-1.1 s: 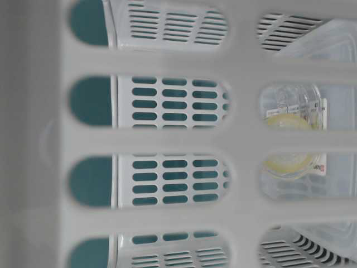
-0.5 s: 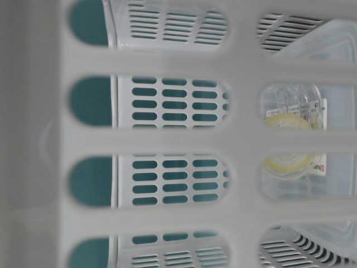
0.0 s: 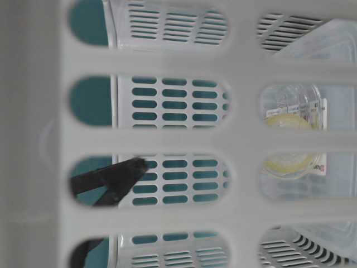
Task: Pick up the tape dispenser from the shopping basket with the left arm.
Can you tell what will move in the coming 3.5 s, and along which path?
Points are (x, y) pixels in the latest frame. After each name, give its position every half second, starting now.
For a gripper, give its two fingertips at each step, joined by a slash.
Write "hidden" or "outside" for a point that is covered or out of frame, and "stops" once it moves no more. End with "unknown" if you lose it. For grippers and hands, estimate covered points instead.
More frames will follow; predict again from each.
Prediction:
clear tape dispenser with yellow tape: (291, 131) (291, 131) (235, 132) (45, 137) (46, 137) (56, 138) (58, 137) (61, 133)
black robot gripper: (143, 160)/(147, 167) (229, 143)/(237, 151) (237, 139)/(245, 148) (47, 137)/(53, 145) (48, 137)/(54, 145) (55, 138)/(60, 147) (57, 137)/(63, 145) (59, 135)/(64, 143)

